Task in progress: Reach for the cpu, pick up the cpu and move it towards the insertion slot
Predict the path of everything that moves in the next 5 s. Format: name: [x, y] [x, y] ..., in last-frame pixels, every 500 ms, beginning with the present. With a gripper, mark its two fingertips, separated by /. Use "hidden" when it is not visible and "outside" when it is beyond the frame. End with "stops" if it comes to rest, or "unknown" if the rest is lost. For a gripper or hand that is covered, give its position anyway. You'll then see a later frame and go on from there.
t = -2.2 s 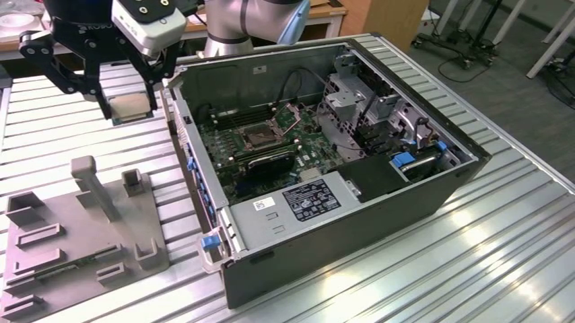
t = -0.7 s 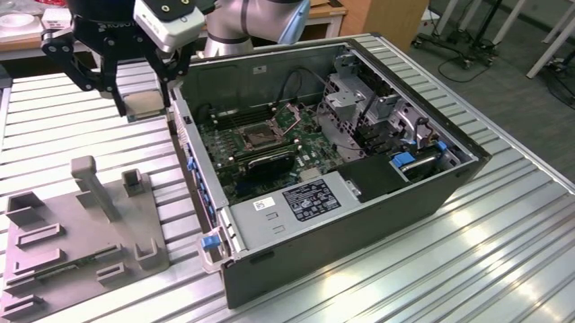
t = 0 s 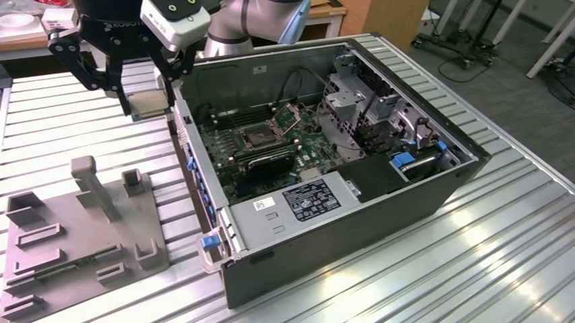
silver square CPU: [148, 105] [150, 104] [151, 104] [150, 104] [152, 104] [156, 104] stops
gripper: [169, 103]/[132, 110] [171, 102]/[134, 110] [171, 102]/[134, 110] [170, 102]/[133, 110] [172, 103]/[135, 110] [177, 102]/[140, 109] stops

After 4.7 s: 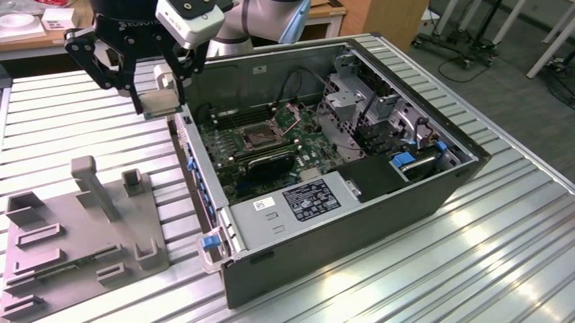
silver square CPU: [160, 103] [159, 103] [161, 103] [166, 101] [170, 100] [171, 100] [171, 100] [172, 100] [172, 100] [177, 99] [182, 98]
gripper: [180, 101]/[143, 109] [179, 102]/[143, 109] [180, 101]/[144, 109] [185, 100]/[150, 107] [189, 99]/[154, 106] [192, 98]/[157, 105] [191, 98]/[157, 105] [190, 98]/[156, 106] [191, 98]/[156, 106] [195, 97]/[161, 105] [199, 97]/[165, 104]

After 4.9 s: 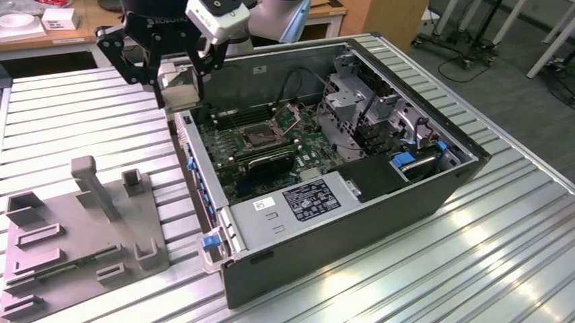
silver square CPU: [181, 98] [185, 97] [190, 97] [195, 96] [200, 96] [207, 96] [212, 96] [217, 96] [220, 96] [223, 95] [226, 94]
gripper: [198, 97]/[165, 104] [203, 96]/[169, 103] [207, 95]/[174, 102] [211, 94]/[178, 101] [216, 96]/[184, 102] [222, 96]/[191, 102] [227, 96]/[196, 102] [231, 95]/[200, 102] [234, 95]/[204, 101] [235, 94]/[205, 100] [238, 94]/[208, 100]

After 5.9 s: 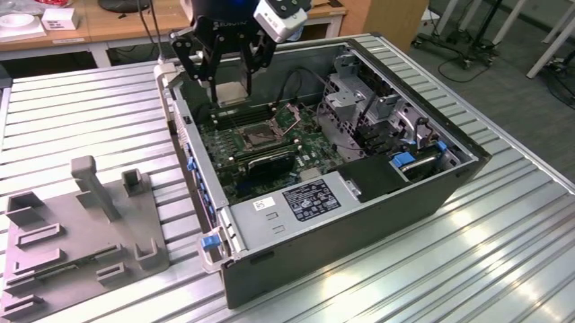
silver square CPU: [231, 93] [235, 93] [240, 92] [246, 92] [250, 92] [253, 92] [257, 92] stops
gripper: [244, 93]/[216, 99] [248, 93]/[220, 99] [252, 92]/[225, 99] [258, 93]/[231, 99] [261, 92]/[234, 98] [264, 92]/[238, 98] [269, 91]/[243, 97] [272, 91]/[245, 97] stops

